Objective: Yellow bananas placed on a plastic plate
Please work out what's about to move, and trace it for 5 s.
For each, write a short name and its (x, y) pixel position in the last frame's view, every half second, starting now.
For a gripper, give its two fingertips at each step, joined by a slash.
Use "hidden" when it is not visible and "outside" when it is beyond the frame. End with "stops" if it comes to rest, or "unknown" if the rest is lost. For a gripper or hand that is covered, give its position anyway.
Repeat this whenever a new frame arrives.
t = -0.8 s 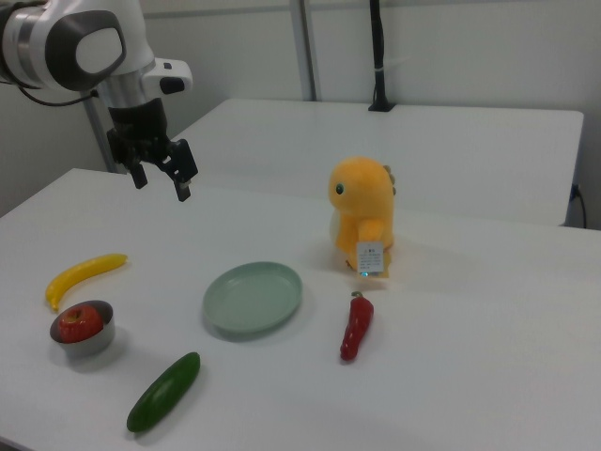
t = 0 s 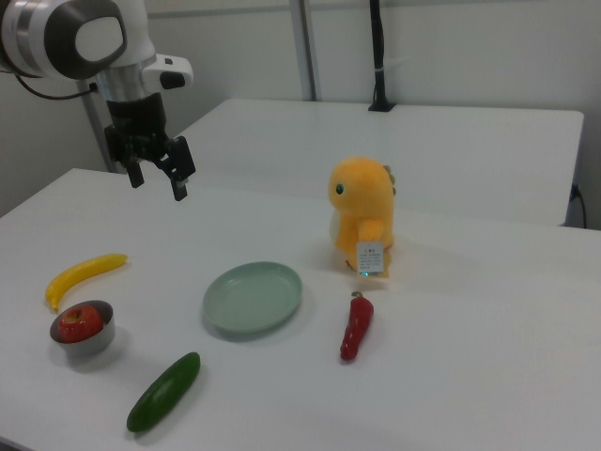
yellow banana: (81, 275) (81, 275) (81, 275) (81, 275) (81, 275) (81, 275) (84, 273) (94, 267) (111, 261) (169, 263) (226, 265)
gripper: (182, 198)/(142, 187) (186, 199)/(146, 188) (155, 205)/(123, 192) (111, 224)/(90, 208) (104, 257)/(88, 238) (97, 269)/(80, 252) (96, 281)/(83, 270) (92, 277)/(85, 273) (120, 260)/(113, 256) (207, 234)/(200, 229) (252, 262)/(245, 258)

